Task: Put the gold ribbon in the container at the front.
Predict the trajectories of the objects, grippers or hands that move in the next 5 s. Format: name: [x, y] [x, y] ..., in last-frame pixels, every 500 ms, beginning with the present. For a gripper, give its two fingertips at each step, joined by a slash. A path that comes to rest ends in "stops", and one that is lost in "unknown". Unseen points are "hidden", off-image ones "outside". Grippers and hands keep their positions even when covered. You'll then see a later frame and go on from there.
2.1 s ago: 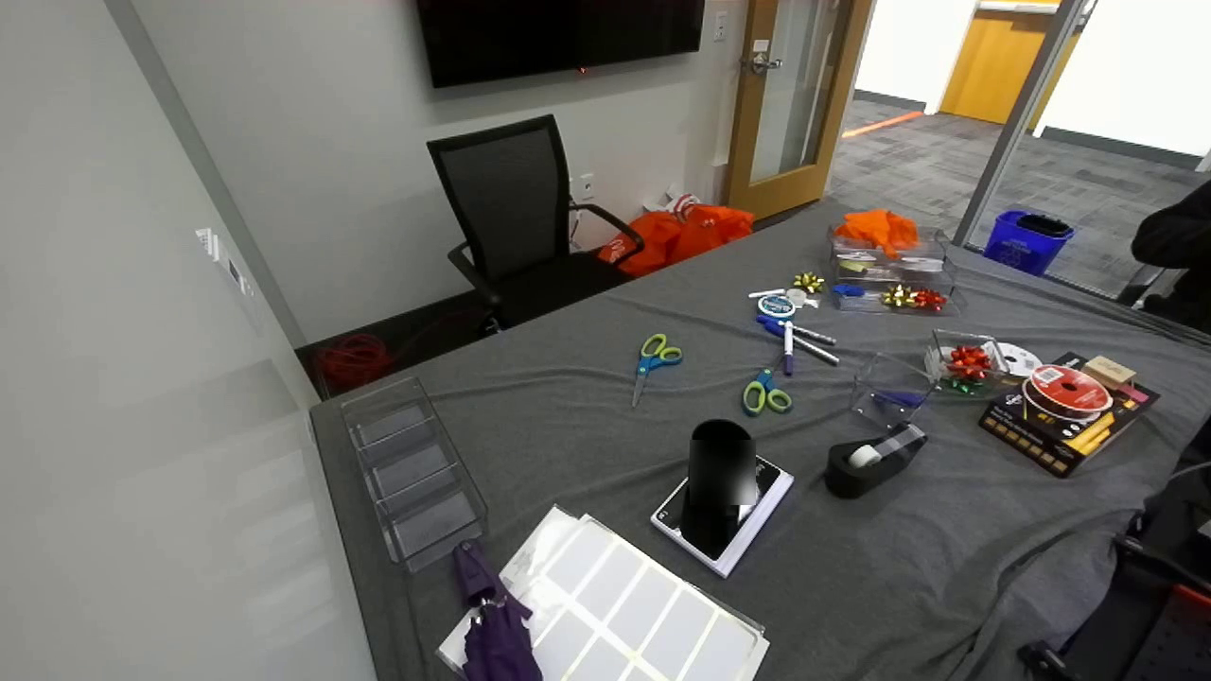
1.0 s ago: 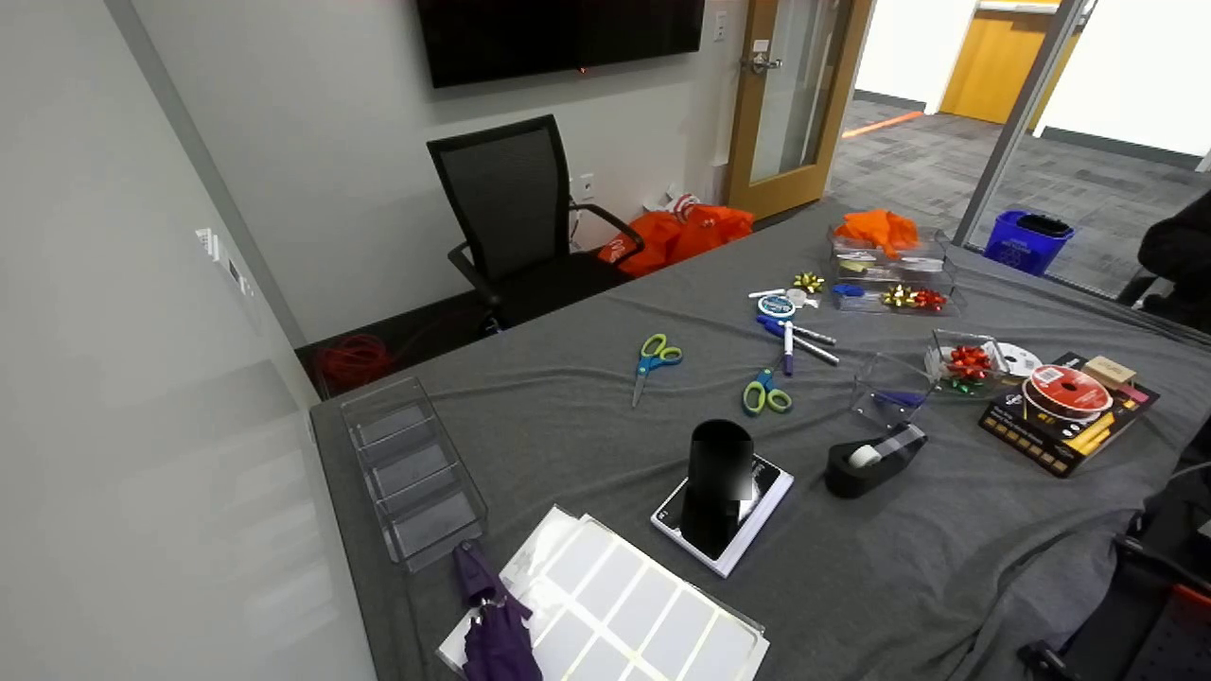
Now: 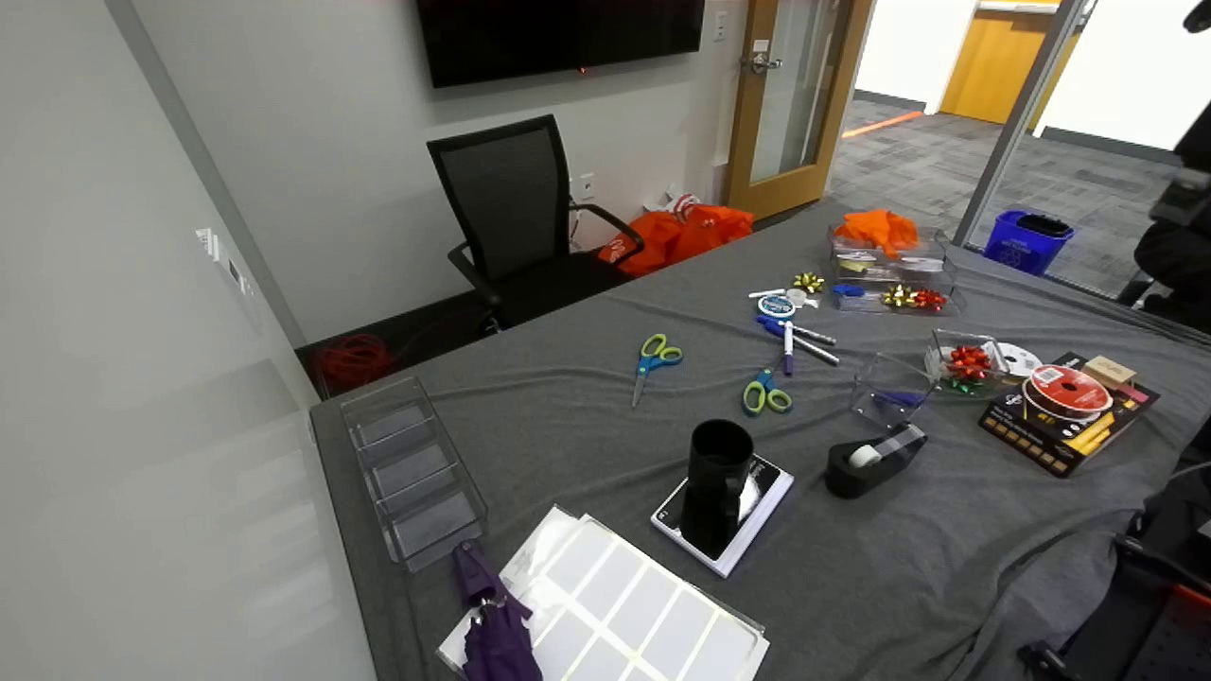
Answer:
gripper: outside/[1168, 214] [1050, 155]/[992, 154] [1000, 127]/[942, 128] [992, 125]/[934, 127] [975, 132]/[920, 129] [941, 170]/[890, 168] [936, 185]/[887, 187] [934, 185]/[886, 188] [933, 213]/[885, 218] [933, 229]/[888, 236] [945, 251]/[902, 258]

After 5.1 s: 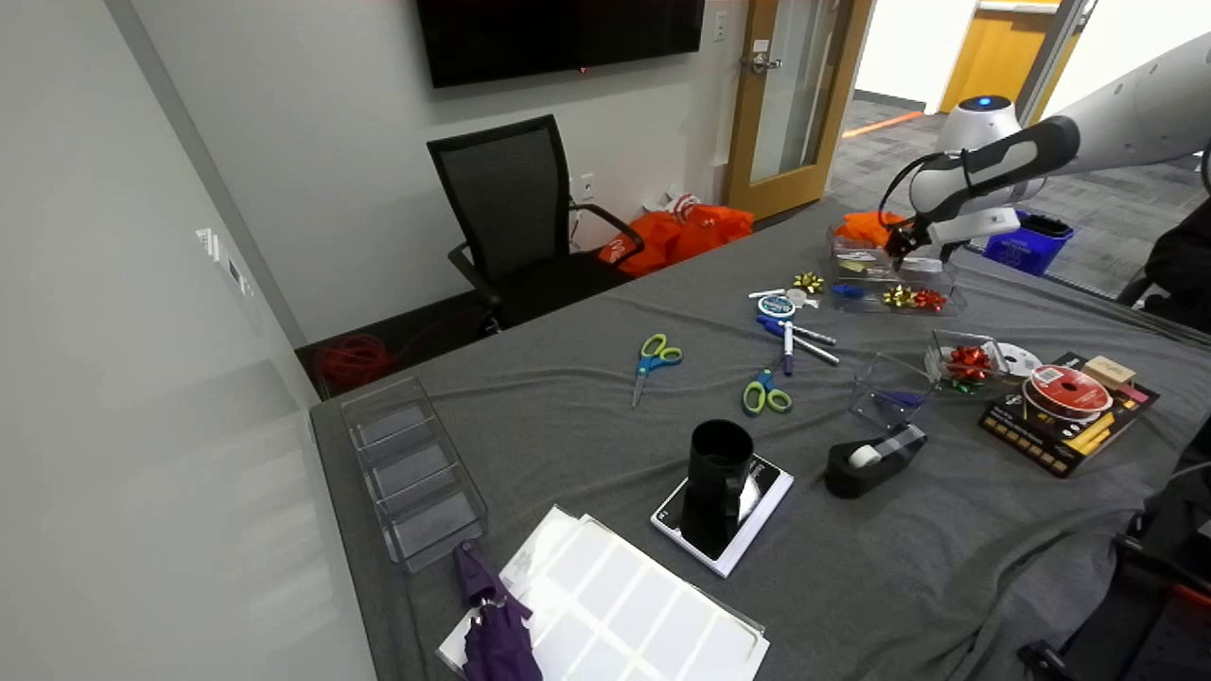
gripper: [942, 258]/[900, 266] [930, 275]/[889, 283] [932, 280]/[892, 289] [931, 279]/[892, 289] [931, 279]/[892, 289] [932, 298]/[893, 304] [910, 307]/[892, 308] [905, 303]/[902, 303] [927, 288]/[920, 288] [929, 289]/[902, 286] [921, 301]/[883, 297]

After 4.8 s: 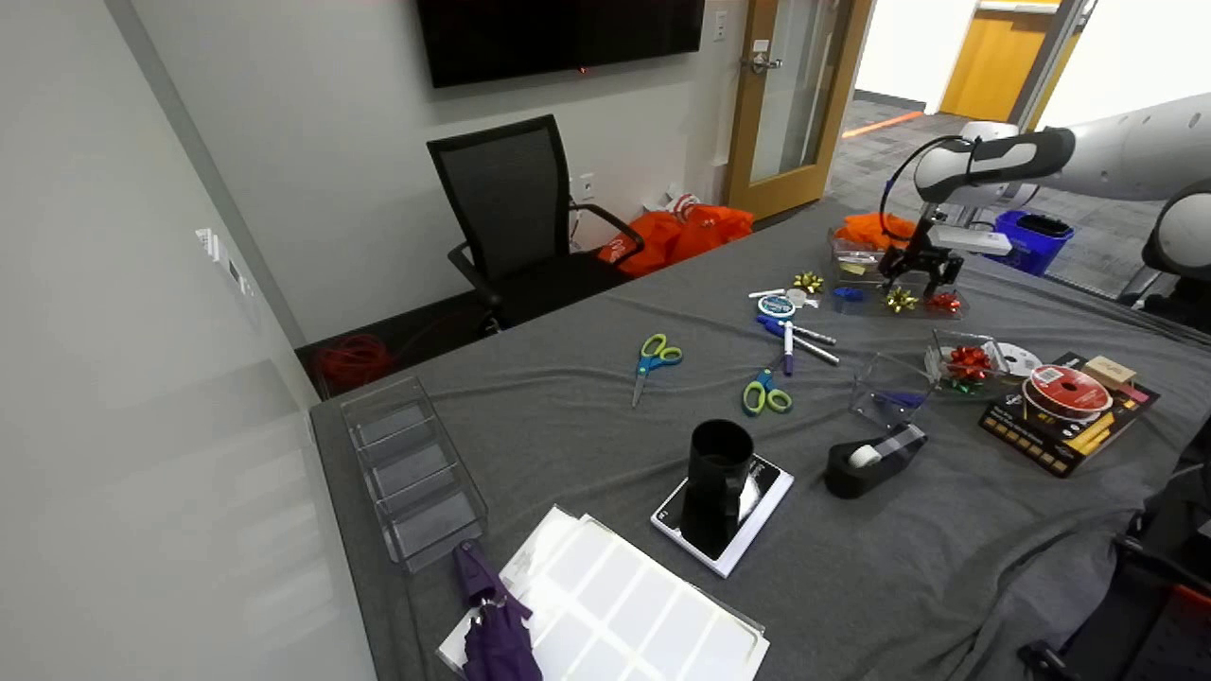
gold gift bow: [901, 301] [900, 298] [899, 295] [899, 293] [912, 282] [934, 276] [944, 275] [945, 279] [952, 288] [966, 285] [988, 299]
gripper: [925, 299]/[888, 295] [916, 297]/[879, 293] [904, 298]/[887, 297] [897, 297]/[896, 297] [907, 287]/[906, 287] [930, 279]/[929, 279] [937, 281]/[936, 281] [939, 283]/[939, 283] [945, 294]/[944, 294] [955, 286]/[954, 286] [978, 305]/[978, 305]

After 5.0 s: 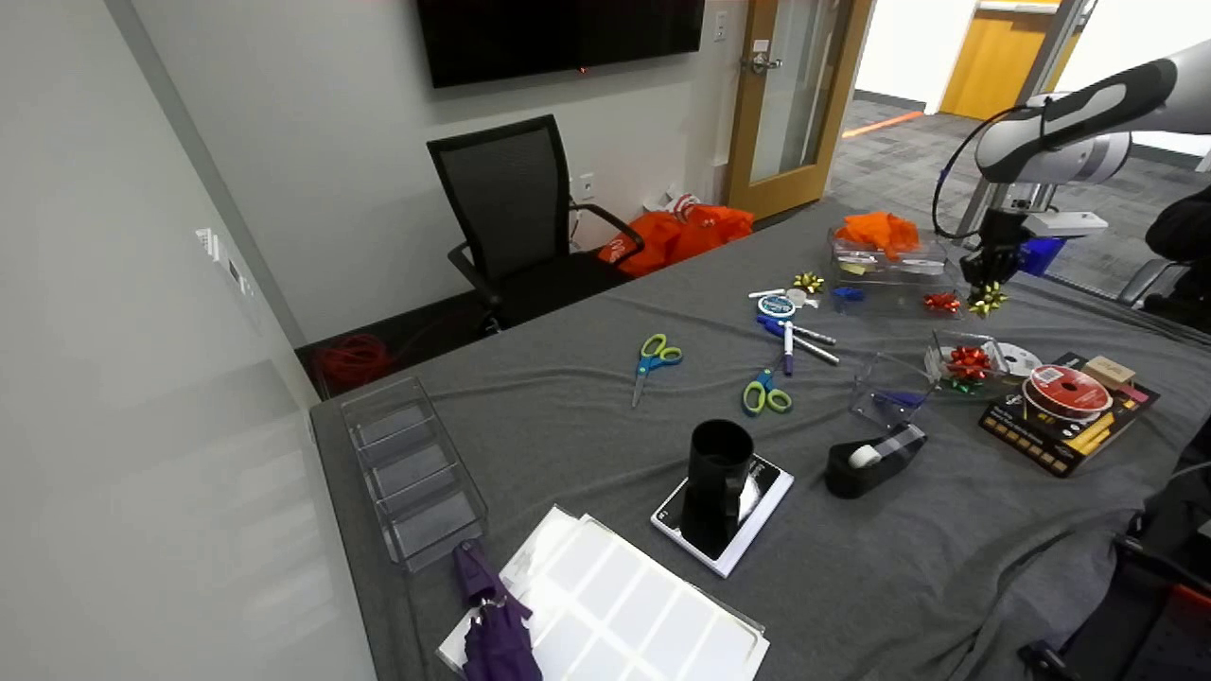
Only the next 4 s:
gold gift bow: [988, 299] [1016, 320] [1012, 322] [1001, 334] [990, 346] [979, 358] [969, 359] stops
gripper: [978, 305]/[978, 305] [1006, 327]/[1005, 327] [1002, 328]/[1001, 328] [980, 334]/[979, 334] [981, 351]/[976, 350] [993, 353]/[968, 351] [1005, 348]/[969, 344] [999, 322]/[964, 315] [972, 291]/[936, 286]

